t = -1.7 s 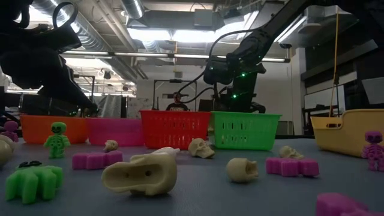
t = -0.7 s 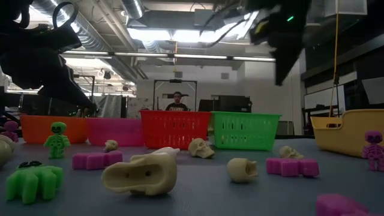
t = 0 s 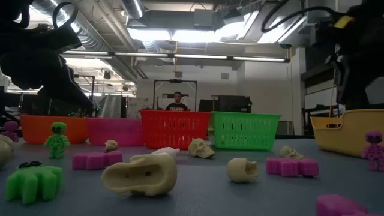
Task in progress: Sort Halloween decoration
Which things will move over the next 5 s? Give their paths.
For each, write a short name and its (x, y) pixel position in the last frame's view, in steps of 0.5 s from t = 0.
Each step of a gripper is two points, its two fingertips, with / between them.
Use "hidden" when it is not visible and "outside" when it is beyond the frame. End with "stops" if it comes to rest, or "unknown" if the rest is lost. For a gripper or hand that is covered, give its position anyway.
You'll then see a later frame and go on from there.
purple skeleton figure: (10, 134) (10, 134) (10, 134) (10, 134) (10, 134) (10, 134) (10, 134) (10, 134) (10, 134) (10, 134) (20, 127)
robot's left gripper: (92, 105)/(91, 106) (92, 105)/(91, 106) (92, 105)/(91, 106) (92, 105)/(91, 106) (92, 104)/(91, 106) (92, 104)/(91, 106) (85, 101)/(78, 93) (50, 104)/(34, 93) (18, 121)/outside (18, 139)/outside (14, 140)/(4, 139)
robot's right gripper: (345, 94)/(343, 94) (362, 109)/(358, 109) (362, 109)/(358, 109) (362, 109)/(358, 109) (364, 110)/(357, 109) stops

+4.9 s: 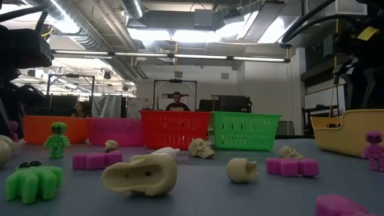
purple skeleton figure: (11, 134) (56, 98) (101, 62) (140, 34) (153, 31) (160, 25) stops
robot's left gripper: (16, 141)/(2, 138) (12, 136)/(10, 136) (93, 66)/(91, 63) (142, 26)/(141, 24) (154, 23)/(154, 21) (159, 19)/(159, 17) (159, 19)/(159, 17) (159, 19)/(159, 18) (159, 16)/(159, 14) (161, 19)/(161, 17) (161, 20)/(161, 18)
robot's right gripper: (366, 110)/(354, 108) (363, 108)/(351, 107) (316, 72)/(304, 74) (250, 32)/(247, 38) (211, 19)/(208, 30) (178, 13)/(178, 23) (163, 14)/(164, 25) (164, 5)/(163, 15) (163, 12)/(164, 17) (158, 6)/(159, 12) (154, 13)/(155, 18)

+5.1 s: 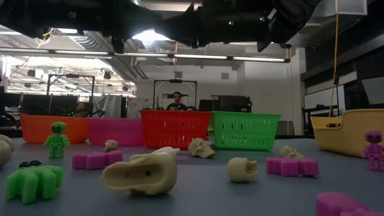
purple skeleton figure: (161, 25) (159, 31) (163, 43) (196, 77) (281, 103) (328, 106) (328, 106) hidden hidden hidden hidden
robot's left gripper: (161, 21)/(161, 19) (161, 26)/(161, 24) (160, 34)/(160, 30) (156, 56)/(156, 51) stops
robot's right gripper: (154, 14)/(155, 18) (155, 21)/(155, 22) (155, 27)/(155, 28) (198, 72)/(197, 72) (291, 95)/(289, 96) (339, 97)/(338, 98) (340, 97)/(337, 99) (337, 97)/(327, 103) (336, 97)/(327, 103) (313, 78)/(308, 86) (306, 60)/(298, 67)

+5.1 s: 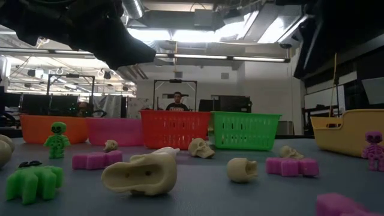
small beige skull: (290, 154) (290, 154) (290, 154) (290, 154) (290, 154) (287, 151) (278, 135) (253, 83) (249, 94) (247, 101) (247, 101)
robot's right gripper: (308, 59)/(298, 66) (294, 89)/(284, 92) (285, 119)/(277, 116) (293, 148)/(283, 140) (290, 148)/(285, 144) (287, 147)/(285, 145) (273, 118)/(270, 117) (254, 76)/(252, 74) (251, 92)/(250, 90) (249, 95)/(248, 94) (249, 95)/(248, 94)

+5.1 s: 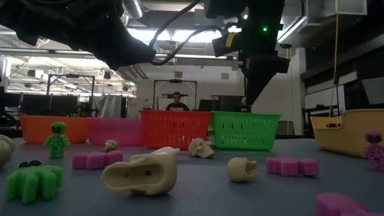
robot's left gripper: (155, 59)/(155, 53) (155, 59)/(155, 53) (155, 59)/(155, 53) (154, 51)/(154, 45) (125, 31)/(115, 18) (84, 51)/(63, 38) (82, 99)/(62, 93) (83, 116)/(64, 112) (78, 130)/(59, 128) (73, 137)/(52, 137) (78, 137)/(59, 137)

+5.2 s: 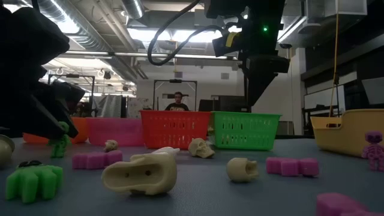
green skeleton figure: (59, 140) (61, 136) (76, 116) (112, 59) (117, 34) (87, 69) (71, 94) hidden hidden hidden hidden
robot's left gripper: (75, 137)/(60, 137) (66, 138)/(62, 138) (72, 121)/(68, 120) (123, 46)/(122, 43) (119, 28)/(118, 26) (81, 69)/(80, 67) (67, 99)/(67, 98) (66, 100)/(66, 98) (66, 100)/(67, 96) (100, 66)/(97, 56) (66, 86)/(42, 73)
robot's right gripper: (250, 97)/(248, 93) (252, 97)/(250, 93) (268, 91)/(263, 85) (284, 56)/(280, 53) (288, 40)/(285, 39) (289, 31)/(288, 30) (290, 31)/(288, 31) (286, 28)/(284, 28) (290, 27)/(286, 29) stops

